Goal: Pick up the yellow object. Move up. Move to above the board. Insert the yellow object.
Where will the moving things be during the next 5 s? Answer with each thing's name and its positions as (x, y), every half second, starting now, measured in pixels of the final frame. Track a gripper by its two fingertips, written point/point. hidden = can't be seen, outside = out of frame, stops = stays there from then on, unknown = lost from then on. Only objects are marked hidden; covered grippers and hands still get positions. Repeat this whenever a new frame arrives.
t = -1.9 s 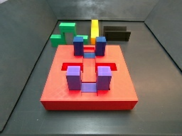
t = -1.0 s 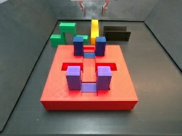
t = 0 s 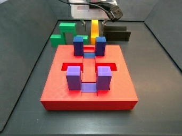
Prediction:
yellow bar: (95, 32) (95, 32) (92, 32) (93, 32) (93, 31) (93, 31) (94, 21) hidden hidden hidden hidden
gripper: (102, 30)/(86, 31) (101, 31)/(85, 31) (97, 33)/(88, 33) (97, 33)/(90, 33) (97, 32)/(90, 32) (97, 32)/(90, 32) (98, 23)/(90, 23) outside outside outside outside

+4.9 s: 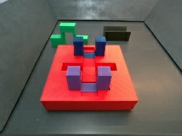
yellow bar: hidden hidden (105, 5) (100, 25) (97, 34) (92, 39) (90, 42) (93, 46) (96, 49) (92, 50) (89, 51)
gripper: outside outside outside (105, 26)/(89, 25) (103, 37)/(89, 36) (97, 40)/(82, 39) (96, 40)/(82, 40) (96, 45)/(82, 45) (102, 48)/(88, 48) (98, 48)/(84, 48) (95, 49)/(81, 49)

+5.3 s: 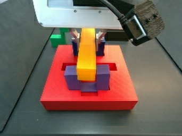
yellow bar: (87, 51) (89, 53) (91, 54) (92, 56) (90, 58) (89, 62) (89, 66) (89, 68) (89, 68) (89, 69) (90, 69)
gripper: (94, 49)/(81, 48) (94, 49)/(81, 49) (95, 51)/(82, 51) (98, 53)/(84, 53) (96, 55)/(83, 54) (95, 59)/(82, 58) (94, 63)/(82, 62) (94, 65)/(82, 64) (94, 65)/(82, 64) (94, 65)/(82, 64) (96, 65)/(83, 65)

